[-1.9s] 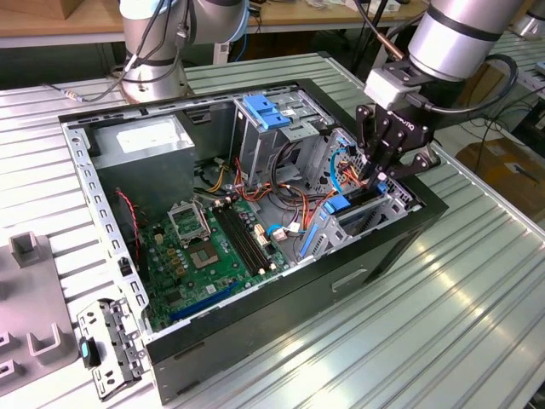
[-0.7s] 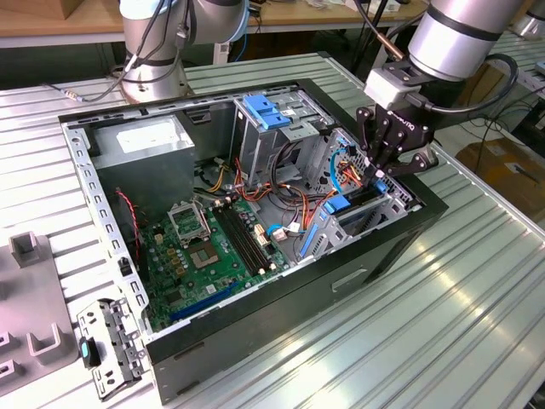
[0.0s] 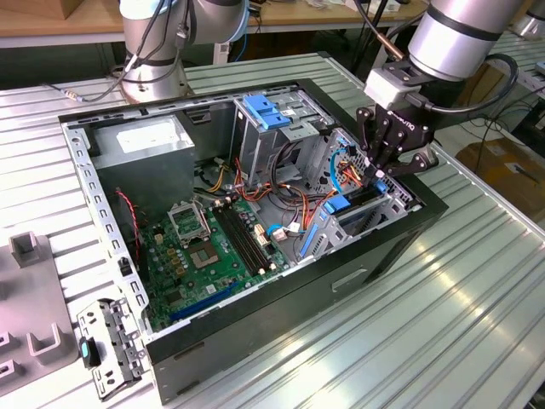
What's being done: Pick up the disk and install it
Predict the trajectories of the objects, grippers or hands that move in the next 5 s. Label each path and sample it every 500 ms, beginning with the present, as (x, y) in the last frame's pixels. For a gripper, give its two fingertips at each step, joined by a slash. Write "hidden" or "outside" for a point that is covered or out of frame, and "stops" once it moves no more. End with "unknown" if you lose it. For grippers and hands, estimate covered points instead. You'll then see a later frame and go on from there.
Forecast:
gripper: (370, 180)/(370, 180) (370, 180)/(370, 180) (367, 181)/(367, 181) (373, 169)/(373, 170) (366, 166)/(366, 166) (355, 142)/(356, 143) (350, 140)/(350, 140) (345, 139)/(351, 144) (350, 143)/(357, 148) stops

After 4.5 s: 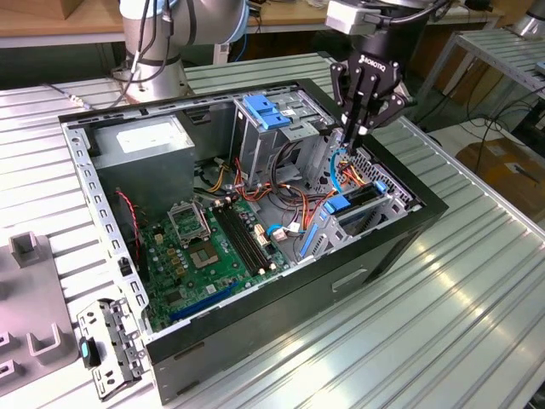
blue SATA data cable connector: (351, 151) (351, 151) (351, 154) (352, 158) (350, 161) (348, 163) (346, 165) (343, 167) (343, 170) (345, 173) (349, 177)
gripper: (349, 140)/(356, 145) (349, 142)/(356, 147) (348, 145)/(354, 149) (354, 151)/(354, 151) (353, 152)/(360, 156) (355, 156)/(358, 158) (349, 160)/(352, 162) (343, 162)/(346, 164) (344, 165)/(347, 167) (348, 168)/(351, 170) (351, 174)/(354, 176)

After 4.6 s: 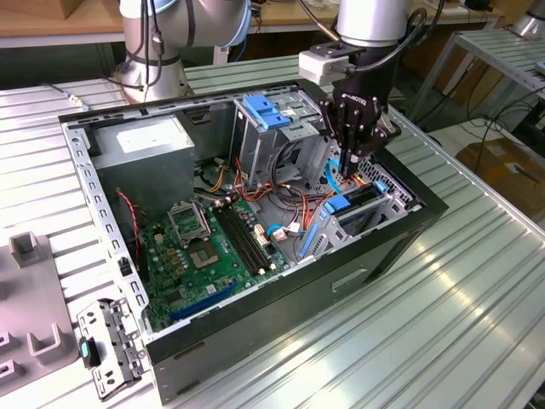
blue SATA data cable connector: (346, 174) (350, 178) (354, 183) (356, 186) stops
gripper: (348, 169)/(351, 171) (353, 175)/(356, 177) (358, 181)/(361, 183) (360, 183)/(363, 185) (355, 180)/(358, 182) (356, 180)/(359, 183) stops

